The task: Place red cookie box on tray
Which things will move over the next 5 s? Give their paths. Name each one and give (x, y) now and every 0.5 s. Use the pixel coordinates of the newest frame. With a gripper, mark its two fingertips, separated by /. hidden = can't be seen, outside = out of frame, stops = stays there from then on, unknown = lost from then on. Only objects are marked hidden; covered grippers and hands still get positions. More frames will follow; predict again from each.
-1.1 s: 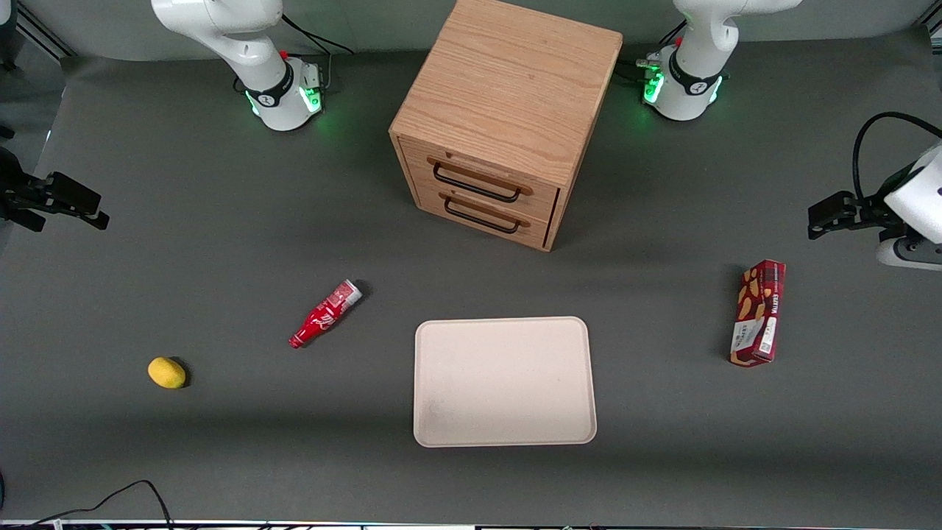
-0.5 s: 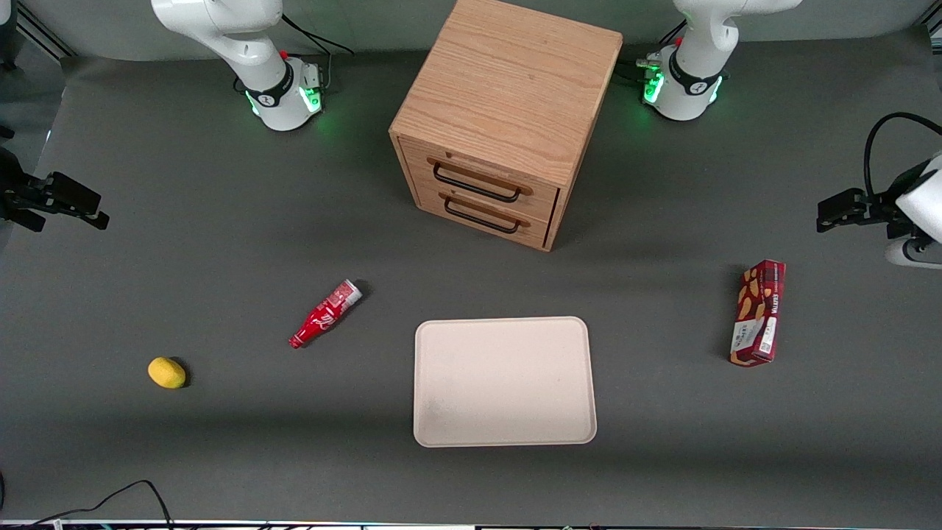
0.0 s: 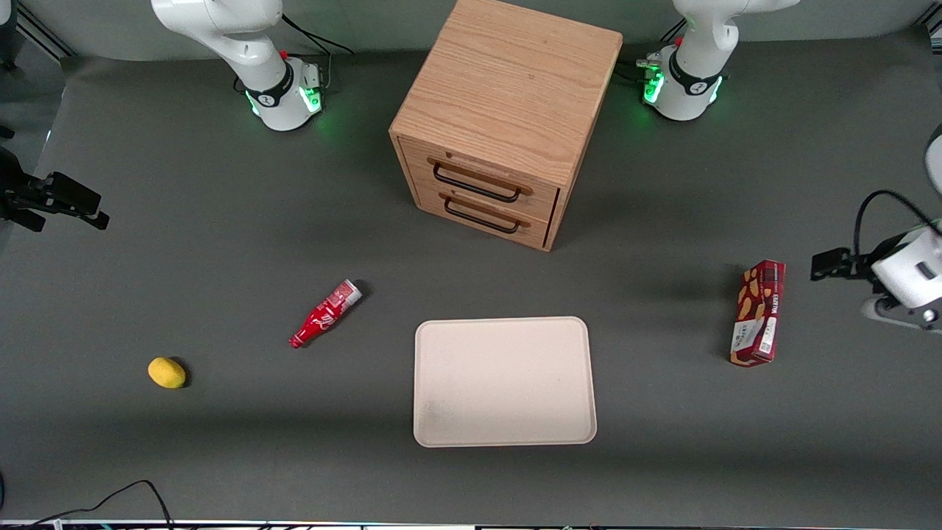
red cookie box: (758, 312) (758, 312) (758, 312) (759, 313) (759, 314) (765, 314) (802, 289) (809, 270) (666, 311) (591, 349) (574, 370)
gripper: (813, 277)/(870, 288) (765, 304)/(813, 317) (745, 314)/(789, 329) (744, 316)/(782, 329) (759, 323)/(764, 324) (763, 325)/(766, 326) (821, 297)/(825, 299) (824, 284)/(829, 286) (659, 325)/(664, 325) (575, 376)/(579, 376) (567, 391)/(570, 391)

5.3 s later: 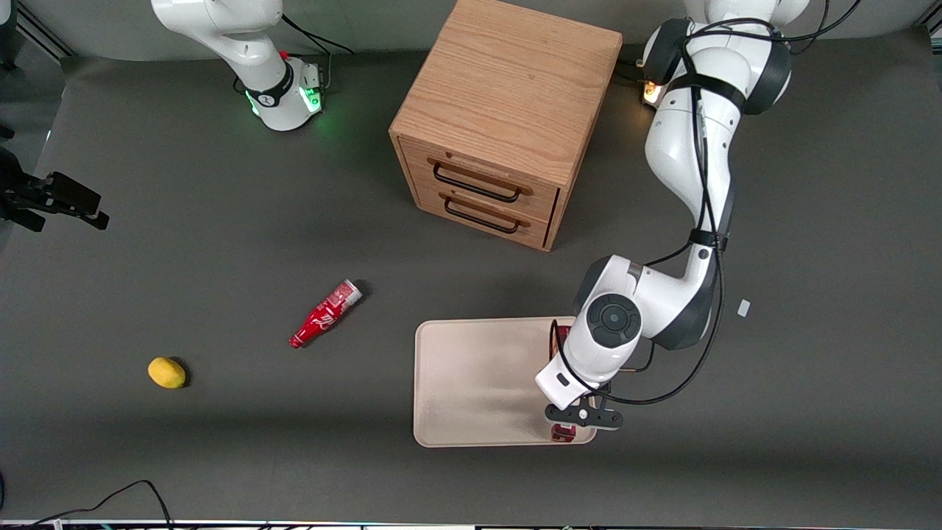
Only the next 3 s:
gripper: (565, 395)/(569, 395) (555, 396)/(582, 399) (550, 392)/(595, 397) (612, 361)/(666, 364) (723, 312)/(784, 315) (798, 247)/(859, 245) (810, 223)/(871, 220)

